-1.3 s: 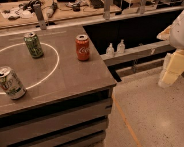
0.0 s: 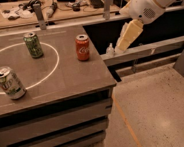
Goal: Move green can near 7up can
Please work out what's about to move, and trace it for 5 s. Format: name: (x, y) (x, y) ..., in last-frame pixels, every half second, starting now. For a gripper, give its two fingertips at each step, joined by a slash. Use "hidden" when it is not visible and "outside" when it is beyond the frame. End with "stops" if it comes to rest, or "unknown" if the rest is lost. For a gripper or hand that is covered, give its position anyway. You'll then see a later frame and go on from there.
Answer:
robot gripper: (118, 51)/(120, 12) (96, 46)/(103, 11) (75, 40)/(86, 10) (60, 42)/(73, 13) (54, 44)/(67, 14) (48, 42)/(59, 14) (42, 42)/(53, 16) (36, 43)/(45, 19) (30, 43)/(37, 24) (26, 44)/(31, 29) (24, 41)/(25, 33)

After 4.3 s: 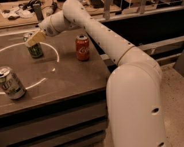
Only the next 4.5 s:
green can: (34, 45) (33, 44) (32, 43) (30, 42) (27, 45) (20, 53) (18, 64) (20, 69) stops
white 7up can: (11, 83) (11, 83) (11, 83) (11, 83) (11, 83) (11, 83) (10, 83) (10, 84) (9, 85) (8, 86)
robot gripper: (27, 44)/(33, 28) (25, 42)/(27, 32) (23, 40)/(24, 32) (21, 39)/(23, 31) (17, 42)/(19, 34) (10, 50)/(13, 41) (8, 61)/(11, 51) (9, 68)/(13, 56) (15, 72)/(23, 48) (19, 76)/(33, 40)

